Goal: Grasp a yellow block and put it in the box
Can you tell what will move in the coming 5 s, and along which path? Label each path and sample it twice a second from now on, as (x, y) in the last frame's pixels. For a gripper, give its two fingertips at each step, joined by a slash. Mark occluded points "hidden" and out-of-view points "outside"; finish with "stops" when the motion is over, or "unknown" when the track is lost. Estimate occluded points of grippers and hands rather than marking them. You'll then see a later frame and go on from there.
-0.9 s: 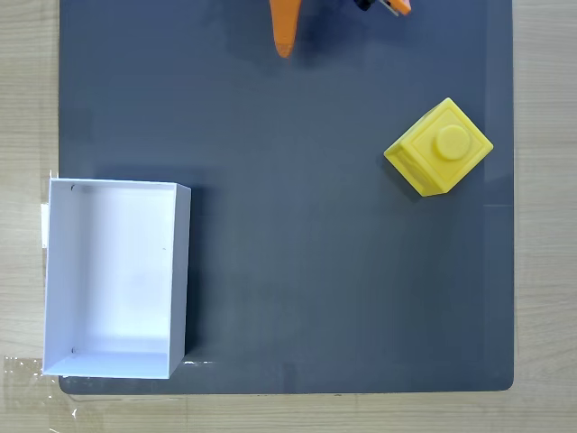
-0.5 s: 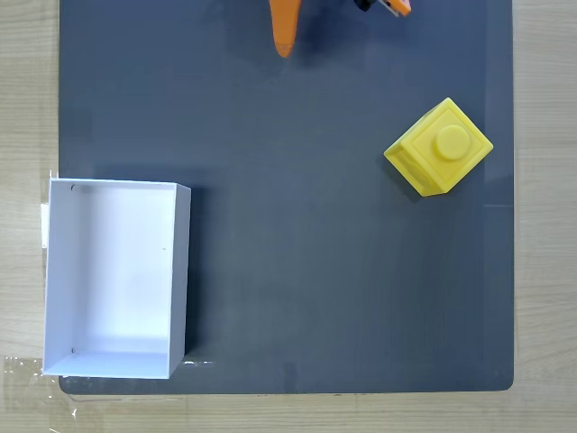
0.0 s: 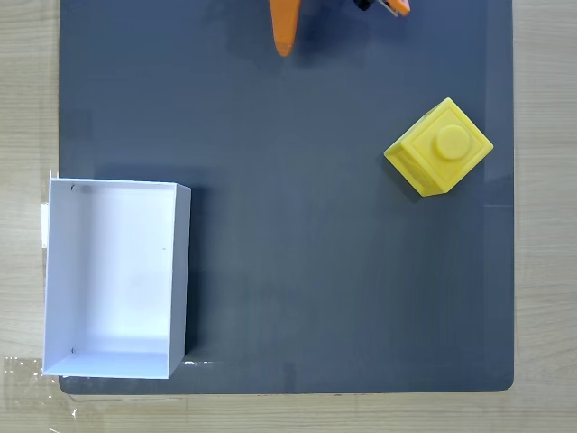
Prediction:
yellow block: (438, 147) (438, 147) (438, 147) (438, 147) (437, 146) (437, 145) (351, 242) (106, 299) (77, 284) (91, 279) (93, 292)
gripper: (287, 55)/(287, 57) (310, 80)/(311, 82) (368, 60)/(406, 105) (389, 90)/(457, 160) (392, 128)/(454, 187) (398, 142)/(432, 173) (359, 219)/(385, 269) (89, 290)/(50, 353) (100, 266)/(73, 317) (110, 257)/(72, 338) (128, 259)/(96, 341)

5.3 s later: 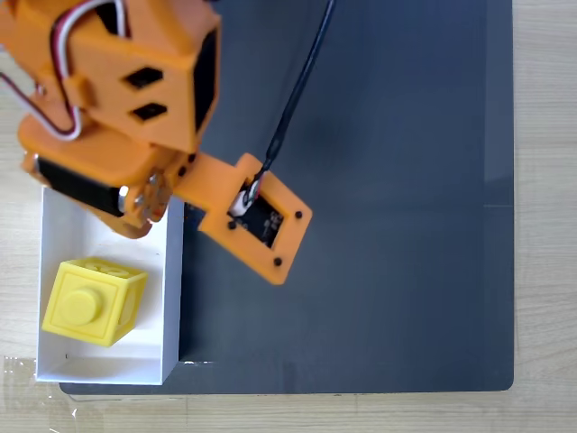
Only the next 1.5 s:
gripper: (157, 215)/(155, 220) (277, 89)/(277, 91) (284, 46)/(284, 47) (284, 46)/(284, 47)

